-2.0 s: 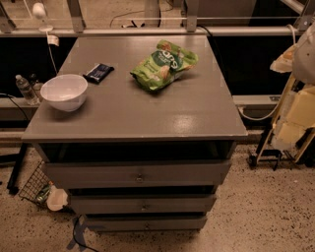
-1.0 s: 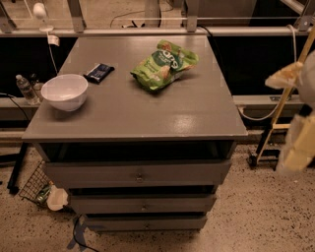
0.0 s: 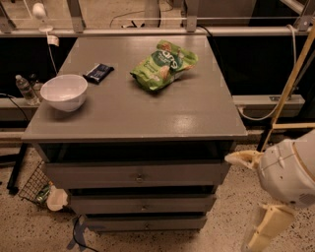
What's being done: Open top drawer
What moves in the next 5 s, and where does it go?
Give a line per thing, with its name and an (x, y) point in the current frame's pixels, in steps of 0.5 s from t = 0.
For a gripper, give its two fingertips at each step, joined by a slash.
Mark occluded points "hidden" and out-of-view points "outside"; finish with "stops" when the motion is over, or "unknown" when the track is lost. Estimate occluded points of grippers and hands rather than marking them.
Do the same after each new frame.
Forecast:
robot gripper with tan fingers: (225, 158)/(246, 250) (224, 162)/(239, 247) (223, 166)/(231, 243) (223, 161)/(222, 229) (223, 160)/(219, 225) (210, 154)/(207, 218) (199, 151)/(197, 214) (194, 146)/(189, 205) (190, 144)/(184, 200) (187, 146)/(179, 194) (183, 153)/(177, 183)

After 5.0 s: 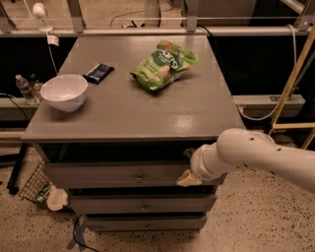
gray top drawer: (138, 166) (137, 169) (137, 170) (137, 172) (137, 176) (136, 180) (136, 183) (136, 185) (136, 187) (136, 188) (136, 190)
robot gripper with tan fingers: (183, 153)/(177, 183) (183, 158)/(178, 181) (183, 161)/(179, 181) (184, 164)/(180, 184) (184, 171)/(181, 191) (185, 177)/(184, 196) (187, 183)/(186, 202) (188, 187)/(186, 206) (189, 189)/(187, 209) (189, 192)/(188, 212) (191, 195)/(190, 216)

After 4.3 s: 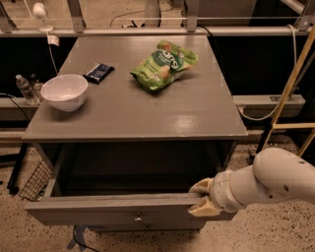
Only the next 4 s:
gray top drawer: (136, 188) (136, 190) (135, 192) (135, 194) stops
robot gripper with tan fingers: (189, 190)/(188, 211) (190, 194)/(189, 215) (192, 197)/(191, 218) (193, 201)/(192, 222) (194, 203)/(193, 224) (195, 206)/(194, 227) (198, 198)/(196, 235) (202, 185)/(199, 245) (203, 180)/(201, 250)

